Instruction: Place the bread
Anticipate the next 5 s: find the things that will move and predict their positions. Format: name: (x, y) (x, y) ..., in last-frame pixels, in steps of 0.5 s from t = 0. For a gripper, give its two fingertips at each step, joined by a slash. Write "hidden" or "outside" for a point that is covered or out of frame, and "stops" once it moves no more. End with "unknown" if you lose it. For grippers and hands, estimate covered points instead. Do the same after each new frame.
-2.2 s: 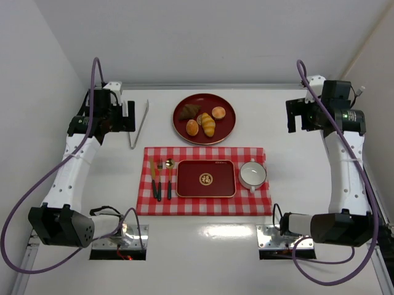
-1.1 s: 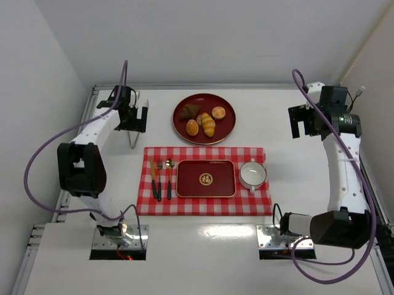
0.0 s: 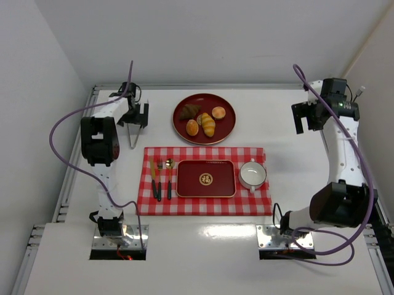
metal tongs: (135, 123) (135, 123) (135, 123) (133, 118) (137, 113) (143, 119) (144, 119) (151, 121) (161, 123) (169, 122) (179, 128)
robot's left gripper: (125, 126)/(144, 127) (126, 127)/(144, 128) (130, 128)/(143, 128) (137, 130)/(138, 130) (142, 112)/(143, 113) (143, 123)/(147, 126) (142, 122)/(149, 126) (150, 122)/(157, 127) (162, 125)/(169, 129) (167, 123)/(176, 127) (174, 132)/(182, 135)
robot's right gripper: (299, 129)/(324, 125) (300, 130)/(325, 125) (302, 130)/(326, 126) (302, 130)/(327, 126) (306, 126)/(332, 123) stops

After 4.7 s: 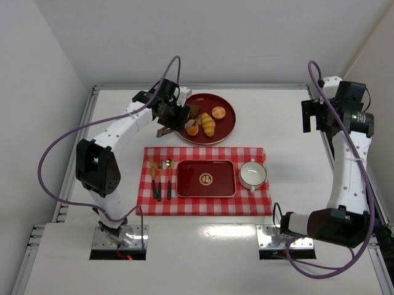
metal tongs: (178, 125) (180, 130) (181, 133) (181, 138) (176, 138) (172, 149) (175, 167) (178, 174) (179, 176) (180, 176) (180, 164)
oval golden bread bun: (192, 128) (192, 128) (193, 127) (193, 127) (193, 126) (196, 141) (201, 162) (203, 172) (203, 175) stops
robot's left gripper: (174, 127)/(183, 131) (175, 132)/(184, 136) (176, 137)/(185, 140) (177, 142)/(183, 145) (175, 140)/(179, 142) (171, 153)/(173, 157) (170, 177)/(172, 181) (177, 176)/(179, 181) (178, 177)/(180, 183) (177, 176)/(181, 185) (180, 164)/(184, 173)

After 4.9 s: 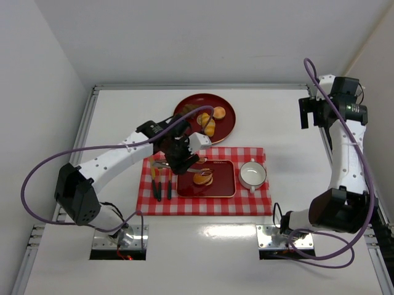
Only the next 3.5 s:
metal tongs: (182, 166) (161, 143) (124, 119) (120, 120) (123, 127) stops
robot's left gripper: (181, 165)/(185, 174) (158, 142)/(164, 150) (111, 118)/(121, 120) (116, 124)/(125, 125) (120, 133)/(129, 133) (117, 132)/(133, 132) (102, 111)/(122, 110) (76, 128)/(97, 124)
robot's right gripper: (304, 123)/(329, 120) (304, 123)/(329, 120) (303, 123)/(328, 120) (302, 124)/(326, 121) (302, 125)/(326, 122) (302, 125)/(326, 122) (310, 128)/(335, 127) (317, 126)/(344, 128)

